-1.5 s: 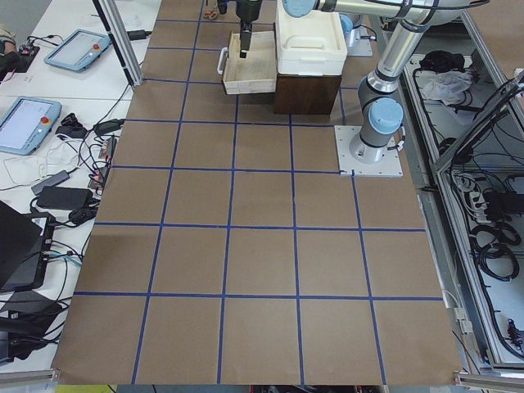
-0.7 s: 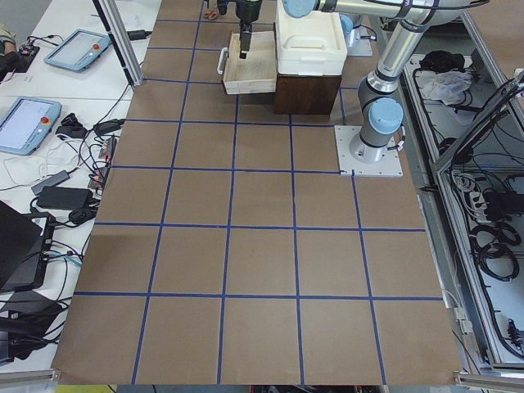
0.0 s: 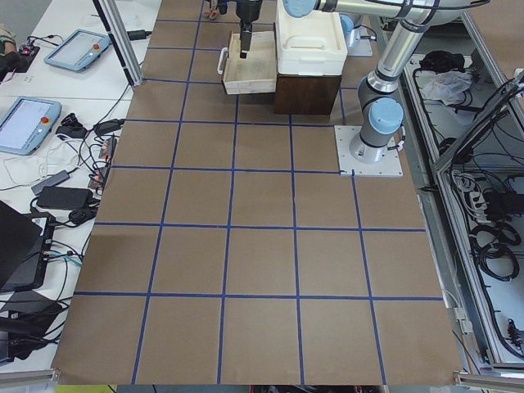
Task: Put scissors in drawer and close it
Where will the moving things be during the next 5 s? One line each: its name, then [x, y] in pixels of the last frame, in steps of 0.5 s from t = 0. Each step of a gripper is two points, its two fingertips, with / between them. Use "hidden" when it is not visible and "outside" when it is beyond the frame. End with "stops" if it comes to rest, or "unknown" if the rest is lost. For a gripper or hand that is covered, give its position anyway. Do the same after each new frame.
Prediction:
orange-handled scissors: [212, 12] [209, 2] [211, 4] [213, 8] [222, 25] [231, 41] [239, 53] [243, 59] [244, 64] [246, 69] [246, 69]
left gripper: [214, 10]/[217, 10] outside outside [215, 3]/[218, 3] [224, 20]/[227, 20] [233, 36]/[236, 36] [240, 48]/[244, 48] [242, 50]/[248, 50] [242, 49]/[251, 49] [242, 47]/[254, 47] outside
right gripper: [243, 58]/[244, 54] [244, 57]/[245, 53] [244, 57]/[245, 53] [245, 57]/[246, 53] [245, 57]/[246, 53] [245, 57]/[246, 53] [245, 57]/[246, 53] [245, 57]/[246, 53] [245, 57]/[246, 53] [245, 58]/[245, 54] [236, 67]/[237, 63]

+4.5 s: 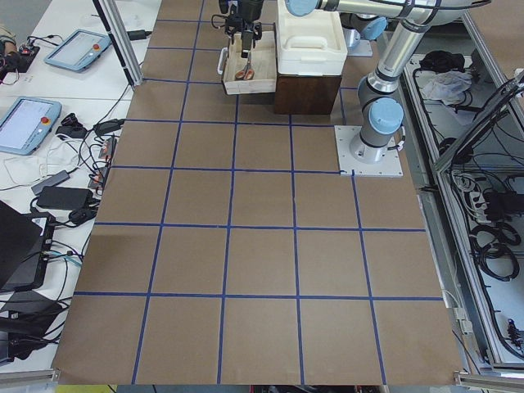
orange-handled scissors: [246, 69] [246, 69] [246, 69] [246, 69] [246, 69] [246, 69] [246, 69] [246, 69] [248, 68] [251, 67] [258, 67]
wooden drawer with white handle: [250, 62] [250, 62] [250, 62] [250, 62] [250, 62] [250, 62] [250, 62] [250, 62] [252, 62] [255, 61] [264, 61]
right gripper: [245, 57]/[246, 53] [237, 66]/[237, 62] [228, 74]/[229, 70] [221, 70]/[222, 66] [213, 66]/[214, 62] [209, 65]/[210, 60] [210, 69]/[211, 65] [210, 73]/[211, 69] [215, 72]/[216, 68] [221, 70]/[221, 67] [229, 71]/[230, 67]

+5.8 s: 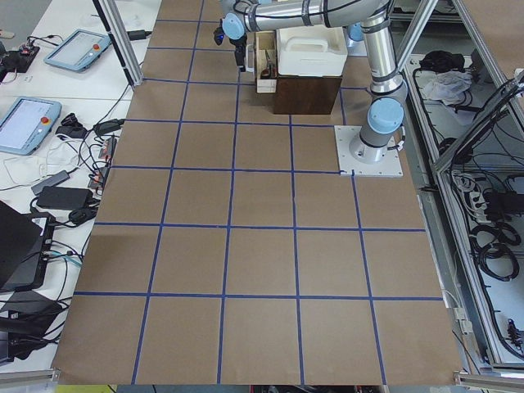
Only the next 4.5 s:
wooden drawer with white handle: [280, 61] [290, 61] [296, 61] stops
right gripper: [242, 71]/[243, 68] [252, 70]/[252, 66] [260, 70]/[260, 66] [259, 63]/[259, 59] [251, 50]/[251, 47] [242, 37]/[242, 34] [244, 42]/[244, 39] [247, 51]/[248, 47] [251, 58]/[252, 54] [252, 58]/[253, 54]

